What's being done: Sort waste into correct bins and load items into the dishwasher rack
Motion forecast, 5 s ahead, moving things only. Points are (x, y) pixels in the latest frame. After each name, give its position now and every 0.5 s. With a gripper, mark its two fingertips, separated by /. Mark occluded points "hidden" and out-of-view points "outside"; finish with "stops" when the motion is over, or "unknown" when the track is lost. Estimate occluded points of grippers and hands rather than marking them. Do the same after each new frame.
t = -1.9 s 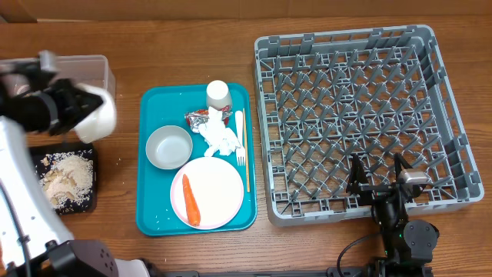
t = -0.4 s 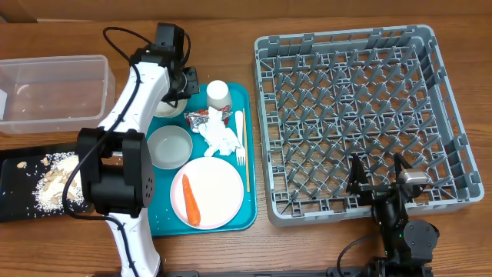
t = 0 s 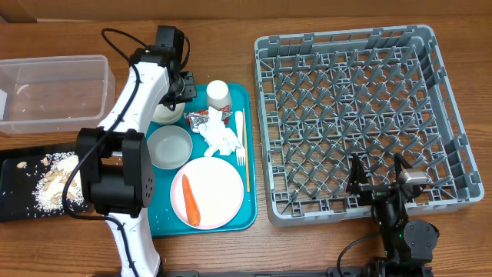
robot's left gripper: (176, 99)/(184, 97) (168, 92)/(182, 89) (156, 106)/(178, 101) (171, 113)/(185, 111) (160, 150)/(205, 144) (177, 190)/(215, 179) (174, 204)/(209, 190) (178, 201)/(209, 188) (180, 201)/(208, 190) (184, 203)/(205, 196) (184, 204)/(204, 197)

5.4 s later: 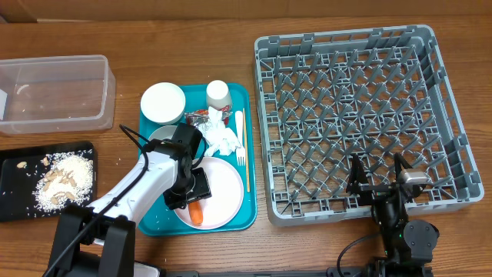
orange carrot: (194, 201) (193, 201) (193, 201) (186, 190) (143, 166) (80, 164) (67, 174) (54, 183) (45, 189) (43, 191) (42, 192)
robot's left gripper: (184, 204)/(204, 197) (183, 207)/(203, 200) (189, 206)/(196, 203) (189, 195)/(196, 193) (141, 162)/(148, 157) (64, 171)/(67, 163) (30, 186)/(32, 178) (44, 193)/(46, 184) (44, 200)/(50, 173) (35, 178)/(41, 149) (73, 129)/(94, 98)

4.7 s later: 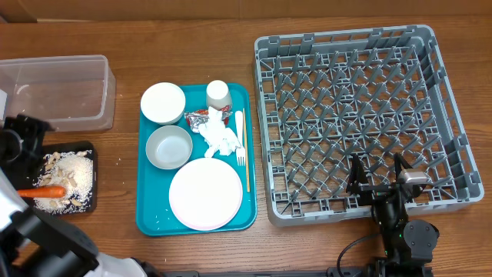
robot's left gripper: (48, 158)/(55, 129) (100, 132)/(134, 104) (116, 152)/(152, 130) (90, 157)/(125, 130) stops
robot's right gripper: (358, 155)/(395, 155) (358, 155)/(395, 155) (358, 155)/(395, 155) (358, 155)/(395, 155) (355, 173)/(377, 148) (368, 181)/(381, 151) (379, 148)/(403, 105) (316, 117)/(329, 87) (222, 127)/(262, 105) (217, 154)/(253, 136) (216, 174)/(240, 160)

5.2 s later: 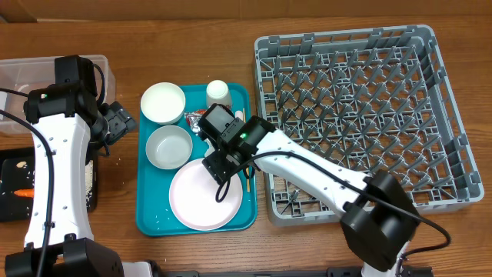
pale pink plate: (206, 194) (206, 194) (206, 194) (206, 195) (205, 195) (212, 171) (283, 97) (348, 51) (380, 45) (375, 59) (365, 68)
robot's right gripper: (216, 172)/(238, 159) (217, 173)/(237, 162) (222, 175)/(236, 166) (230, 173)/(232, 171) (239, 177)/(239, 177) (240, 162)/(240, 162) (322, 85)/(322, 85) (425, 53)/(425, 53) (431, 58)/(431, 58) (415, 75)/(416, 75) (393, 70)/(401, 71)

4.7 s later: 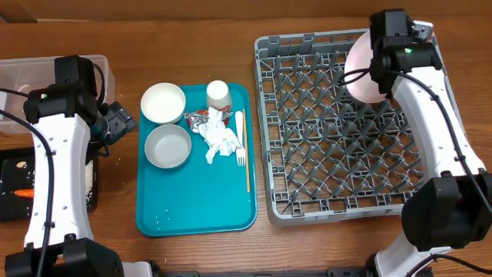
robot's left gripper: (90, 158)/(124, 130) (90, 158)/(124, 130) (90, 158)/(124, 130) (90, 158)/(124, 130) (90, 158)/(124, 130) (90, 158)/(124, 130) (96, 142)/(126, 113) (143, 146)/(178, 125) (151, 156)/(183, 146) (171, 161)/(202, 158) (182, 164)/(194, 164)
robot's right gripper: (411, 73)/(411, 73) (368, 69)/(401, 75) (314, 44)/(355, 55) (287, 62)/(321, 75) (274, 69)/(309, 80) stops

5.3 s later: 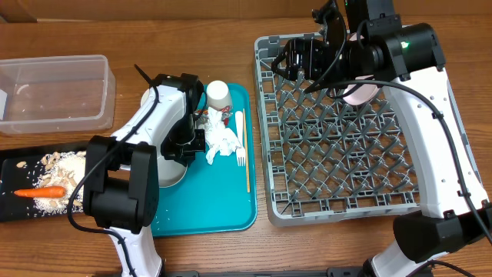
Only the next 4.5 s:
grey bowl: (165, 165) (178, 175) (192, 181) (203, 185) (202, 185) (202, 185) (202, 185) (202, 185) (202, 185) (208, 188)
robot's left gripper: (187, 166)/(187, 166) (202, 177)/(203, 177) (220, 186)/(223, 187) (210, 182)/(234, 183) (136, 151)/(175, 131) (76, 178)/(107, 145) (72, 172)/(101, 139) stops
robot's right gripper: (275, 69)/(309, 80) (275, 69)/(309, 80) (275, 69)/(310, 80) (275, 69)/(310, 80) (275, 69)/(310, 80) (274, 77)/(308, 89) (215, 151)/(256, 141) (218, 168)/(244, 162) (219, 182)/(234, 178) (233, 183)/(233, 183)

